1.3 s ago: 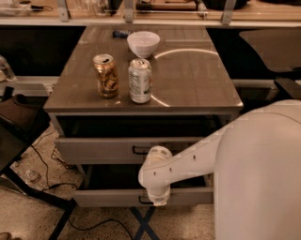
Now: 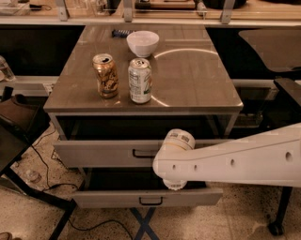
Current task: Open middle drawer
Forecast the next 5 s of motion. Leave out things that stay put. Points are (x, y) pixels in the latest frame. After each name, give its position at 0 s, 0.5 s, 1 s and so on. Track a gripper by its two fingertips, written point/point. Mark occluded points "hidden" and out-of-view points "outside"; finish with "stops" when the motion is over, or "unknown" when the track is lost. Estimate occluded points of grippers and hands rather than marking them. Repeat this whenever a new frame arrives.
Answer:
grey drawer with black handle: (147, 180) (147, 180) (147, 180) (147, 180) (147, 180) (147, 180) (147, 180) (147, 186) (147, 193) (147, 198) (147, 198)
grey drawer with black handle: (144, 143) (144, 143) (144, 144) (144, 141) (144, 138) stops
white robot gripper: (173, 188)/(177, 188) (175, 187)/(180, 188) (180, 184)/(185, 185) (180, 183)/(185, 184) (180, 182)/(184, 183) (179, 186)/(184, 187) (180, 189)/(184, 189) (184, 197)/(188, 197) (192, 208)/(197, 209) (198, 216)/(203, 217) (196, 215)/(201, 216)

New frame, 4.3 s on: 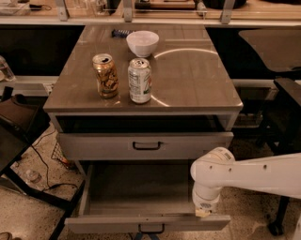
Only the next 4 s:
grey drawer with black handle: (147, 198) (147, 198) (147, 198) (147, 199) (147, 203) (147, 206) (147, 211) (147, 216) (147, 220)
grey drawer with black handle: (144, 137) (144, 138) (144, 138) (144, 139) (144, 139) (144, 140) (144, 140) (144, 142) (144, 143)
white robot gripper: (198, 217)/(204, 217) (196, 216)/(202, 216) (193, 212)/(198, 213) (196, 215)/(201, 216) (197, 220)/(202, 221) (200, 226)/(205, 227) (202, 233)/(207, 233) (201, 236)/(206, 237) (200, 238)/(206, 238)

